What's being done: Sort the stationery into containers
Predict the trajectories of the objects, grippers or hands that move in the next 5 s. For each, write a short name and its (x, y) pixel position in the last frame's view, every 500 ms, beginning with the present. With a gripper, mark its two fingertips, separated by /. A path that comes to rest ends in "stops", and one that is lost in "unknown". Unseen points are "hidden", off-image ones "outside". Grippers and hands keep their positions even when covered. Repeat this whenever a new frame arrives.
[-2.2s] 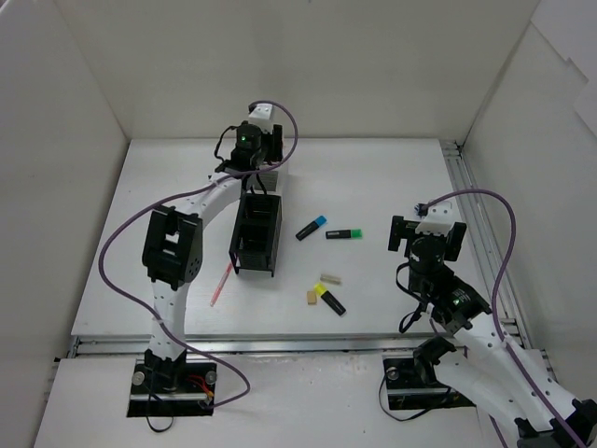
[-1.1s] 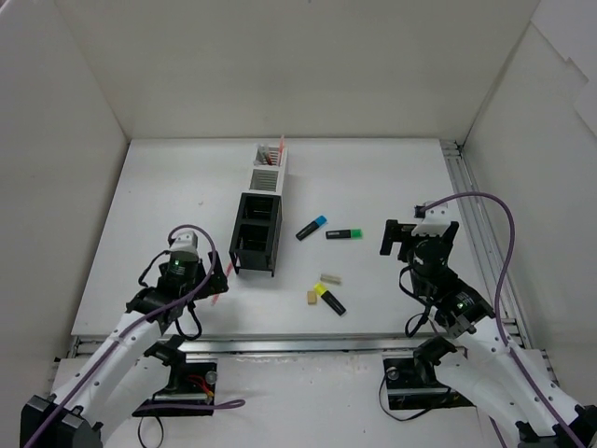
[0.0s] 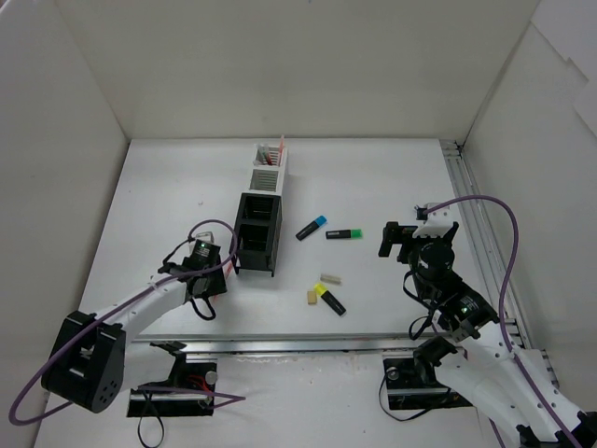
pink-orange pen: (222, 283) (222, 283) hidden (241, 220) (267, 228) (272, 204) (278, 161) (279, 150) (276, 156) hidden (279, 156)
robot's left gripper: (211, 290)/(221, 288) (218, 293)/(220, 293) (210, 272)/(212, 272) (239, 246)/(241, 247) (259, 245)/(261, 246) (249, 236)/(270, 251) (206, 237)/(242, 242) (172, 250)/(206, 240) (177, 253)/(208, 243) (180, 253)/(211, 243) (192, 250)/(221, 245)
robot's right gripper: (385, 228)/(425, 228) (385, 229)/(424, 229) (381, 230)/(420, 228) (310, 224)/(336, 209) (263, 221)/(285, 211) (262, 211)/(264, 210) (272, 140)/(275, 139) (269, 125)/(272, 124) (262, 139)/(277, 133) (265, 151)/(293, 137) (311, 219)/(339, 209)

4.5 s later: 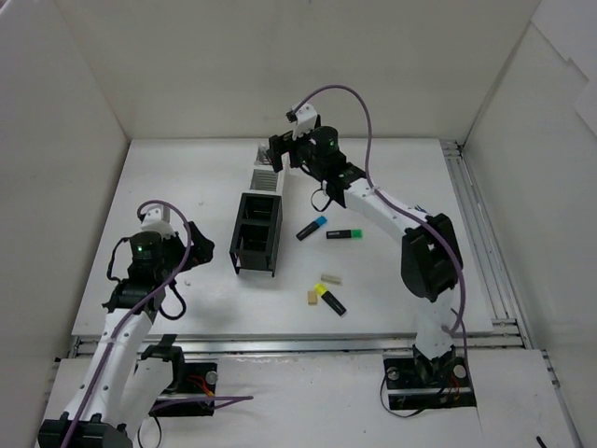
blue-capped highlighter: (311, 228) (311, 228) (311, 228) (311, 228) (311, 228) (310, 226) (309, 222) (291, 193) (260, 153) (257, 161) (260, 175)
robot's left gripper: (180, 253)/(211, 243) (193, 250)/(223, 245) (219, 244)/(248, 250) (297, 190)/(318, 216) (313, 206)/(329, 228) (306, 219)/(319, 235) (310, 224)/(314, 228) (309, 174)/(315, 179) (254, 151)/(261, 153) (254, 156)/(261, 157) (250, 165)/(266, 165)
robot's right gripper: (267, 152)/(296, 137) (314, 225)/(342, 215) (346, 258)/(378, 254) (370, 258)/(405, 262) (381, 262)/(416, 268) (385, 265)/(420, 270) (390, 265)/(425, 272) (392, 266)/(428, 273) (395, 263)/(432, 270) (394, 262)/(431, 268) (392, 259)/(429, 266)

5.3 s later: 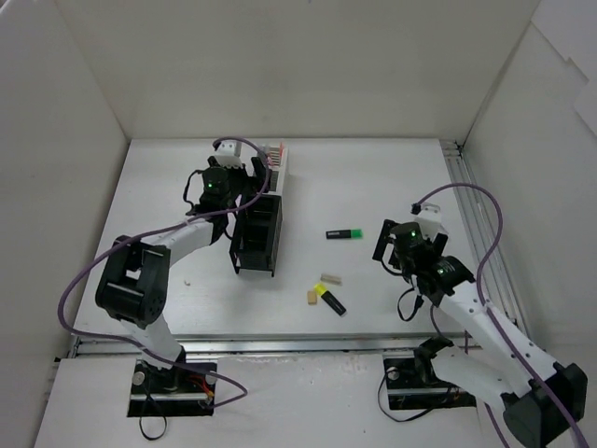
green-capped highlighter: (343, 233) (343, 233) (343, 233) (343, 232) hidden hidden hidden hidden (257, 188) stops
robot's left gripper: (242, 169)/(270, 170) (217, 201)/(248, 202) (192, 252)/(222, 246) (184, 273)/(215, 263) (179, 276)/(208, 265) (180, 278)/(211, 266) (179, 278)/(210, 266) (178, 280)/(209, 267) (177, 276)/(208, 264) (181, 270)/(212, 258) (180, 270)/(211, 258)
robot's right gripper: (383, 247)/(419, 257) (348, 225)/(375, 244) (338, 220)/(358, 241) (346, 222)/(354, 231) (331, 206)/(338, 208) (260, 143)/(267, 140) (252, 165)/(258, 160) (247, 176)/(268, 160) (276, 213)/(306, 193) (312, 297)/(341, 281) (317, 303)/(331, 295)

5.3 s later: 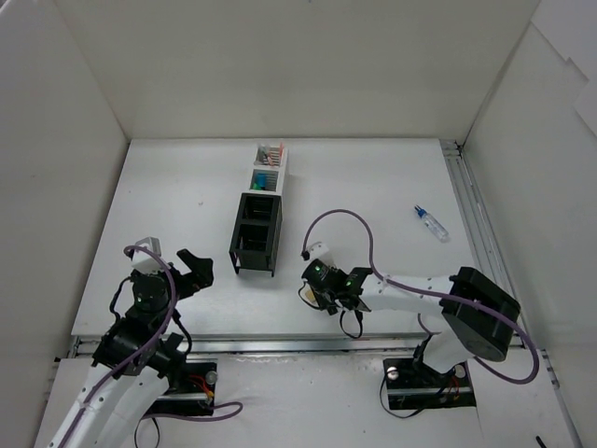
yellow-capped highlighter: (326, 300) (290, 222) (261, 161) (262, 169) (261, 173) hidden hidden (260, 184) stops
clear bottle with blue cap: (432, 224) (432, 224) (432, 224) (432, 224) (432, 224) (432, 224) (432, 224) (432, 224) (424, 222) (402, 211) (339, 186)
robot's left gripper: (178, 271)/(209, 259) (177, 271)/(208, 259) (175, 274)/(207, 261) (173, 273)/(206, 260) (173, 271)/(206, 259) (176, 265)/(209, 254) (186, 261)/(219, 254) (199, 259)/(232, 259) (207, 255)/(239, 259) (204, 252)/(237, 254) (195, 254)/(228, 252)
robot's right gripper: (322, 297)/(329, 294) (298, 232)/(306, 227) (255, 157)/(261, 151) (256, 172)/(261, 166) (256, 181)/(267, 169) (251, 177)/(274, 149) (331, 207)/(364, 199) (407, 207)/(441, 206) (422, 227)/(443, 225) (403, 218)/(412, 217) (341, 193)/(349, 188)

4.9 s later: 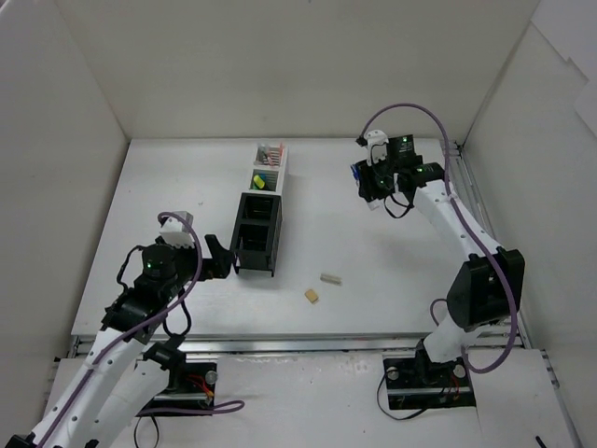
clear bottle with blue cap: (365, 187) (279, 186) (249, 199) hidden (261, 211) (260, 212) (260, 212) (260, 212) (260, 212) hidden hidden
robot's left gripper: (199, 253)/(232, 253) (187, 256)/(219, 249) (186, 257)/(218, 250) (190, 258)/(222, 251) (221, 261)/(253, 263) (274, 295)/(303, 314) (295, 288)/(320, 311) (310, 289)/(326, 306) (314, 292)/(320, 298) (303, 264)/(310, 270) (247, 218)/(256, 221)
robot's right gripper: (361, 194)/(369, 190) (277, 195)/(284, 187) (247, 207)/(253, 200) (246, 202)/(262, 185) (301, 198)/(336, 185) (386, 229)/(423, 238) (400, 239)/(437, 250) (407, 243)/(445, 255) (409, 245)/(447, 257) (380, 255)/(419, 252) (340, 269)/(370, 251)

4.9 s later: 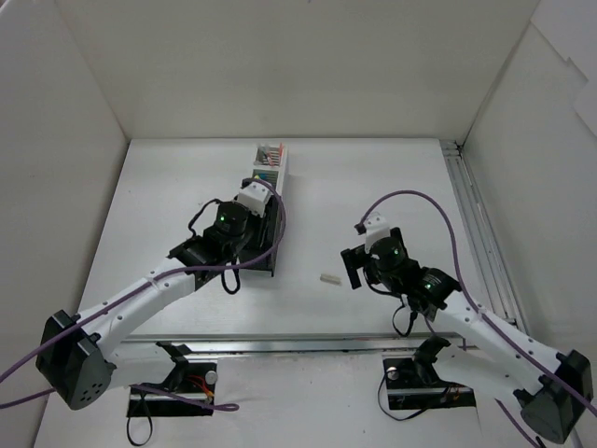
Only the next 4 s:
grey-white eraser: (330, 278) (330, 278) (330, 278) hidden hidden hidden hidden (251, 250) (251, 250)
robot's left gripper: (258, 219)/(266, 223) (242, 225)/(256, 230) (214, 223)/(250, 230) (191, 253)/(227, 252) (184, 260)/(220, 255) (179, 267)/(213, 257) (178, 271)/(212, 260) (174, 270)/(209, 258) (166, 269)/(201, 255)
robot's right gripper: (351, 268)/(384, 253) (323, 275)/(348, 253) (316, 276)/(339, 256) (328, 282)/(343, 269) (317, 274)/(320, 271) (267, 232)/(269, 228) (252, 248)/(266, 222) (314, 227)/(347, 211) (405, 251)/(442, 257)

